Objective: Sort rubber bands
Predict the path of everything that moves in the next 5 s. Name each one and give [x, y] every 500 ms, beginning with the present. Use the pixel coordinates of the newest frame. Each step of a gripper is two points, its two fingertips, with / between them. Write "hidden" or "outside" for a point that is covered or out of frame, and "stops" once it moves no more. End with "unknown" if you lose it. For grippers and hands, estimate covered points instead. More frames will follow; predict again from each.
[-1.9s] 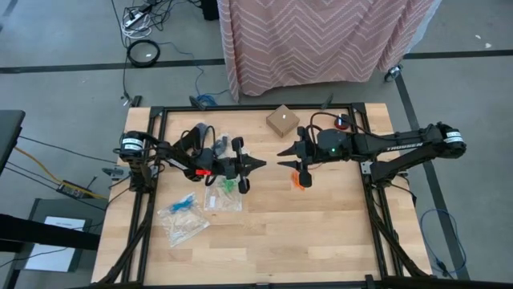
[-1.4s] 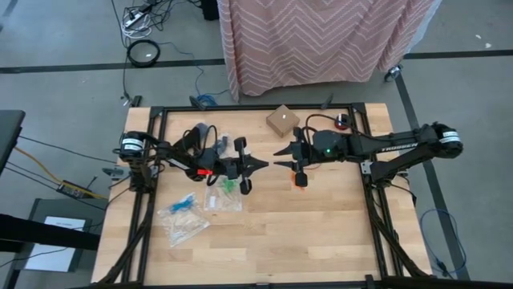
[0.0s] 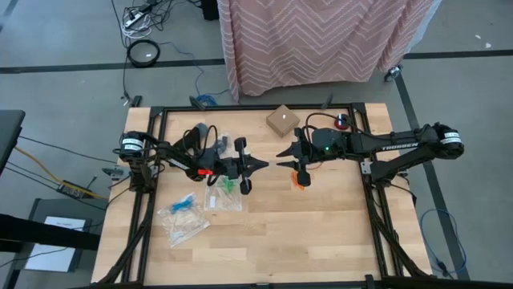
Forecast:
robot's right gripper: [277, 164]/[277, 157] [278, 159]/[278, 154] [278, 152]/[278, 152] [280, 163]/[279, 162] [279, 163]/[279, 161] [277, 168]/[277, 165] stops

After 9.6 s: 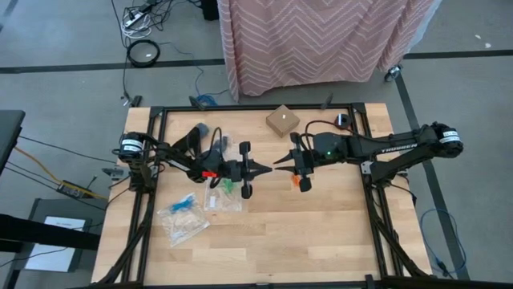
empty clear plastic bag: [265, 169] [265, 169] [266, 168] [267, 168] [267, 168] [267, 167] [267, 166] [269, 166] [273, 161] stops
robot's left gripper: [271, 169]/[271, 170] [271, 170]/[271, 170] [271, 170]/[271, 170] [272, 168]/[272, 168] [272, 167]/[272, 168] [272, 167]/[272, 167] [271, 166]/[271, 166] [273, 166]/[273, 166] [272, 157]/[272, 157] [272, 161]/[272, 162] [272, 161]/[272, 161]
robot's right gripper: [275, 168]/[274, 164] [276, 168]/[276, 165] [277, 166]/[276, 162] [279, 167]/[278, 164] [279, 167]/[278, 163] [279, 165]/[279, 162] [280, 165]/[279, 162] [280, 157]/[280, 154] [292, 154]/[292, 151] [294, 164]/[293, 159] [292, 162]/[291, 153]

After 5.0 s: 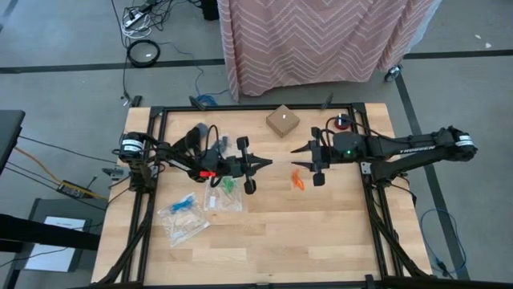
empty clear plastic bag: [274, 163] [275, 163] [276, 162] [279, 165] [282, 168] [283, 166] [282, 164] [282, 163] [282, 163] [282, 164] [284, 170]
robot's left gripper: [272, 161]/[272, 161] [271, 161]/[271, 161] [272, 161]/[272, 161] [277, 162]/[277, 163] [275, 150]/[275, 150] [272, 145]/[275, 154] [275, 155]/[276, 165] [273, 155]/[274, 166] [273, 157]/[274, 164] [273, 160]/[273, 161] [274, 164]/[274, 164]
robot's right gripper: [292, 162]/[291, 153] [291, 159]/[291, 157] [290, 158]/[290, 158] [287, 157]/[287, 157] [288, 161]/[288, 161] stops

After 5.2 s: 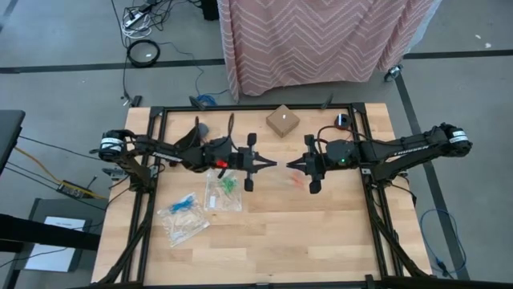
empty clear plastic bag: [285, 174] [283, 171] [283, 167] [282, 164] [282, 162] [282, 164] [281, 163] stops

